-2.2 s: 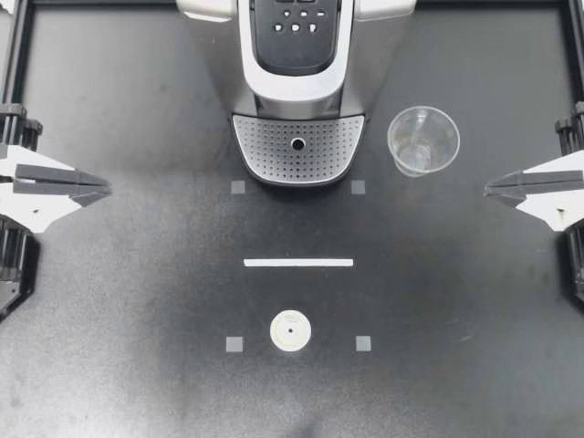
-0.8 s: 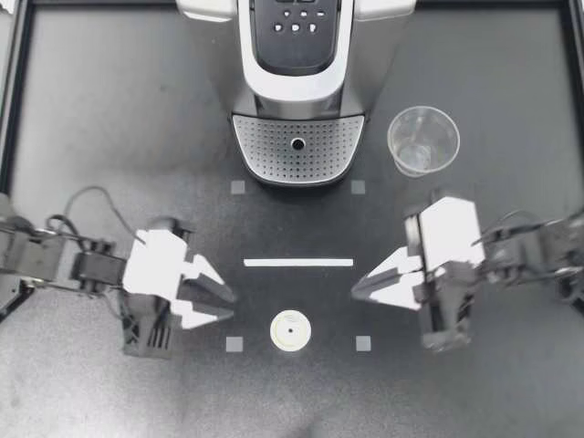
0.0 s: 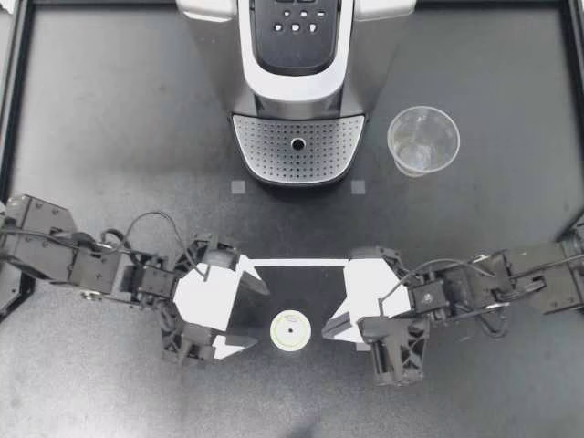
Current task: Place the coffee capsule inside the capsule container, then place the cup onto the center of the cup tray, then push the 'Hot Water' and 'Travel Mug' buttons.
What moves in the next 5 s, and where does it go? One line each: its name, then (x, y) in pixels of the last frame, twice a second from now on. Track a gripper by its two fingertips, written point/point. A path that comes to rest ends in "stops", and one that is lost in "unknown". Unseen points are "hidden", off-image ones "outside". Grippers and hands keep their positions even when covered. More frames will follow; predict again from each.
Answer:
coffee machine lid: (295, 47) (295, 47) (295, 47) (295, 47) (295, 47) (295, 47) (295, 47) (295, 47) (295, 42) (295, 35) (295, 28)
robot's left gripper: (261, 282)/(246, 344) (279, 286)/(265, 348) (289, 289)/(275, 350) (300, 298)/(286, 359) (301, 302)/(289, 358) (301, 309)/(292, 349) (296, 307)/(290, 348) (289, 304)/(283, 346) stops
robot's right gripper: (331, 330)/(331, 325) (326, 331)/(326, 326) (322, 333)/(321, 328) (322, 333)/(321, 328) (320, 333)/(320, 328) (326, 324)/(326, 319) (337, 173)/(338, 169) (315, 123)/(317, 120) (316, 89)/(318, 85) (320, 29)/(321, 25) outside

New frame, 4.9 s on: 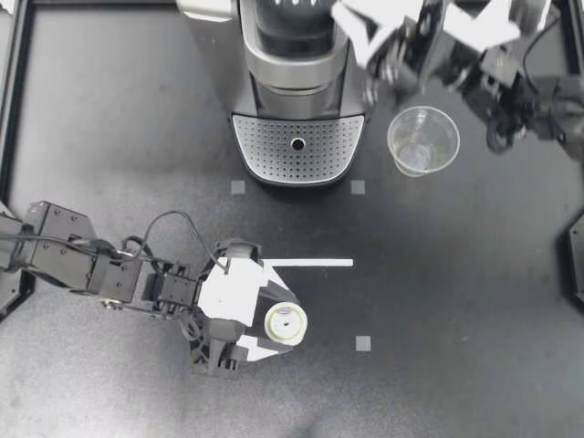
white coffee capsule: (286, 324) (285, 323) (288, 315) (296, 229) (284, 131) (285, 102) (288, 91) (292, 84) stops
coffee machine lid: (295, 31) (295, 16) stops
robot's left gripper: (290, 303)/(283, 345) (289, 303)/(282, 345) (290, 297)/(282, 340) (305, 200)/(290, 250) (285, 95)/(275, 147) (291, 78)/(280, 127) (295, 69)/(282, 122) (295, 44)/(281, 113) (277, 86)/(272, 162) (254, 163)/(250, 231) (232, 239)/(229, 255)

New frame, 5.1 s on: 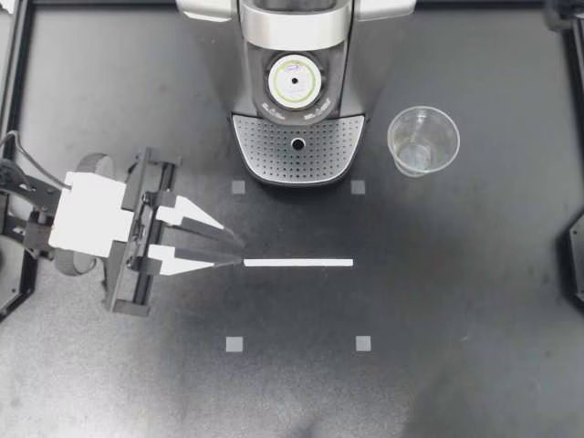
coffee machine lid: (295, 13) (295, 14) (295, 21) (295, 34) (295, 44) stops
robot's right gripper: outside outside outside outside (336, 33)/(338, 29) (438, 67)/(440, 65) (487, 124)/(489, 123) (466, 141)/(488, 138) (453, 144)/(479, 141) (447, 142)/(467, 139) (454, 139)/(459, 139)

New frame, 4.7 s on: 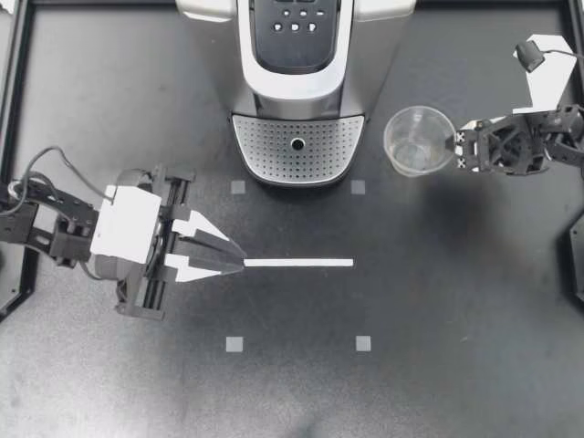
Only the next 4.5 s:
clear plastic cup: (419, 141) (400, 148) (364, 142) (325, 131) (310, 129) (306, 126) stops
robot's left gripper: (234, 254)/(231, 268) (232, 255)/(230, 268) (233, 254)/(230, 268) (230, 255)/(228, 269) (221, 255)/(218, 269) (220, 254)/(218, 268) (220, 254)/(217, 268) (220, 254)/(217, 268) (213, 238)/(212, 251) (226, 216)/(226, 229)
robot's right gripper: (450, 140)/(462, 139) (452, 132)/(455, 131) (398, 129)/(400, 129) (355, 114)/(357, 114) (346, 115)/(348, 115) (342, 115)/(344, 115) (332, 115)/(352, 116) (338, 110)/(362, 111) (396, 155)/(415, 140) (407, 211)/(407, 172)

